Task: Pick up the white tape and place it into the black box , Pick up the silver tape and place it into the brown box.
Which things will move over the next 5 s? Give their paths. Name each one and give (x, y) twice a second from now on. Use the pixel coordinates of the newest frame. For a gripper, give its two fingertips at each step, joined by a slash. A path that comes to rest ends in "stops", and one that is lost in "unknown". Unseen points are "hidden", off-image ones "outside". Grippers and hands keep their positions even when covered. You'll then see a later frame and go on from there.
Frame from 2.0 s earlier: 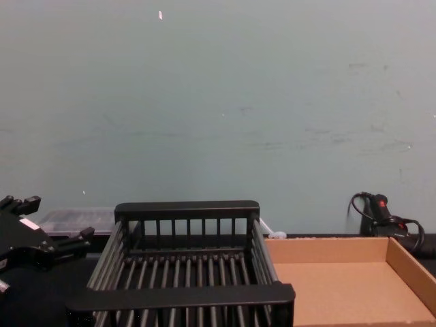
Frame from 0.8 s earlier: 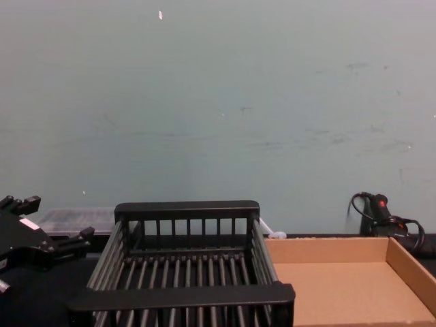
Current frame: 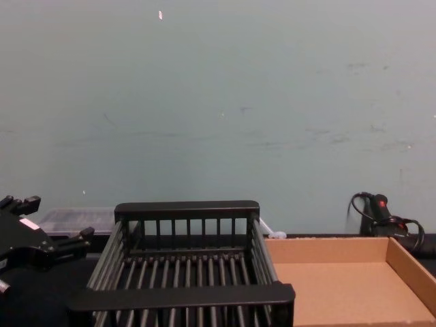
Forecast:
white tape roll: hidden hidden hidden hidden (433, 323) (420, 302) (375, 266) (314, 244) (268, 231) (237, 227) (227, 225)
right gripper: outside outside outside outside outside outside (392, 245)/(397, 237) (328, 221)/(335, 214) (283, 208)/(290, 201) (252, 204)/(259, 197) (242, 203)/(249, 196)

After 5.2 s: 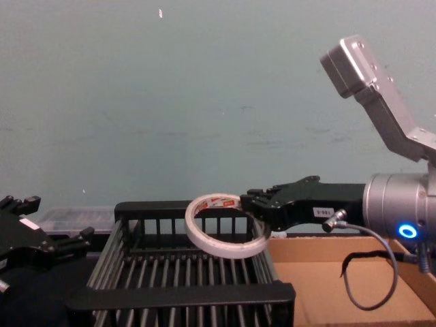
white tape roll: (228, 225) (213, 303) stops
right gripper: (243, 203)/(249, 196) (232, 208)/(256, 192) (227, 213)/(262, 188) (241, 206)/(281, 179) (275, 206)/(318, 180) (340, 270)/(381, 236) (379, 311)/(416, 296) outside outside outside outside

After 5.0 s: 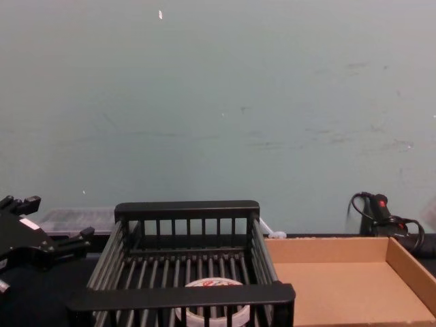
silver tape roll: hidden hidden hidden hidden hidden hidden hidden (368, 293) (364, 264) (361, 261) (360, 268)
right gripper: outside outside outside outside outside outside outside (370, 278)/(381, 269) (366, 251)/(376, 244) (364, 248)/(374, 241) (362, 247)/(376, 240)

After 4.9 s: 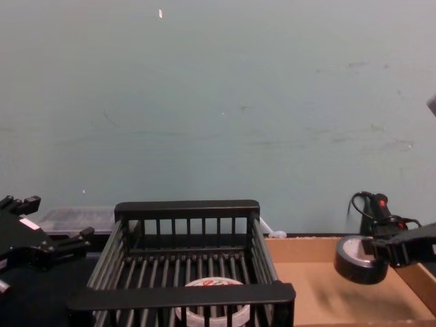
silver tape roll: (361, 260) (358, 300) stops
right gripper: (364, 247)/(374, 240) (353, 251)/(382, 236) (368, 251)/(384, 237) (384, 252)/(387, 239) (400, 256)/(392, 243) (417, 277)/(408, 261) (430, 293)/(421, 275) stops

